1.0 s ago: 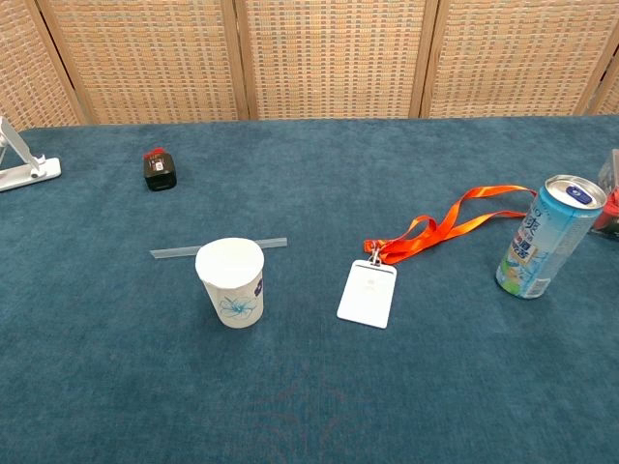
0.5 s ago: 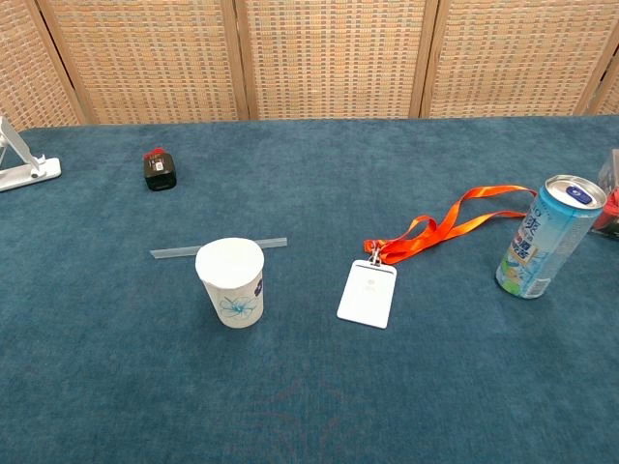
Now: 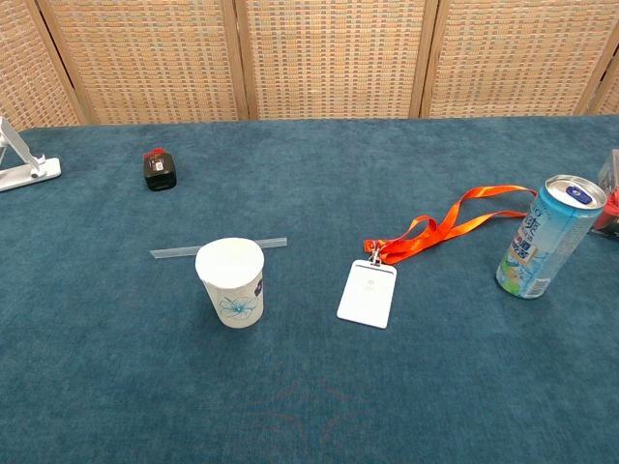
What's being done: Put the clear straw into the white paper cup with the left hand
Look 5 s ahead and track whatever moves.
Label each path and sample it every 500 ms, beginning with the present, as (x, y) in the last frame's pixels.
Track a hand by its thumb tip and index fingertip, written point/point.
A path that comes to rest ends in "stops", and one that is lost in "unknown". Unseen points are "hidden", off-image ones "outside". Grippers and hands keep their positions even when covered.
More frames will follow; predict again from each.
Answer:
clear straw: (219, 248) (219, 248) (219, 248) (219, 248) (219, 248) (218, 249) (208, 235) (187, 191) (232, 141) (290, 165) (275, 203)
left robot hand: outside (94, 204)/(123, 156) (156, 227)/(172, 199) (182, 240)/(188, 225) (181, 248)/(187, 235) (184, 257)/(190, 245) (172, 240)/(177, 231) (151, 196)/(155, 191) (199, 175)/(206, 167) (258, 213)/(264, 206) (244, 246)/(250, 239)

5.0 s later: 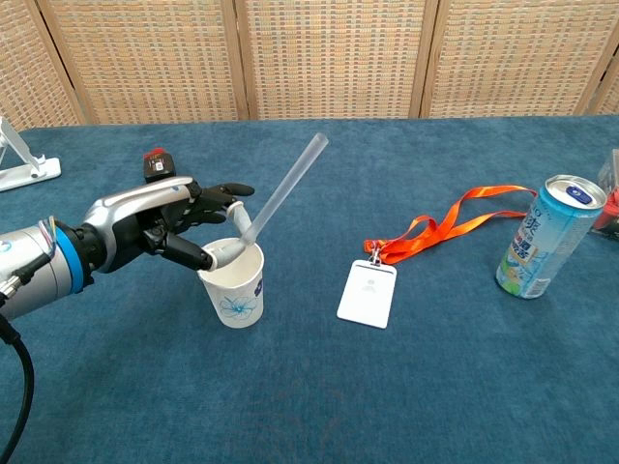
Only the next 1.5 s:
clear straw: (275, 203) (280, 228) (272, 243) (271, 244)
left robot hand: (244, 246)/(250, 239) (242, 277)/(261, 249) (229, 262)/(243, 178) (181, 180)/(191, 91)

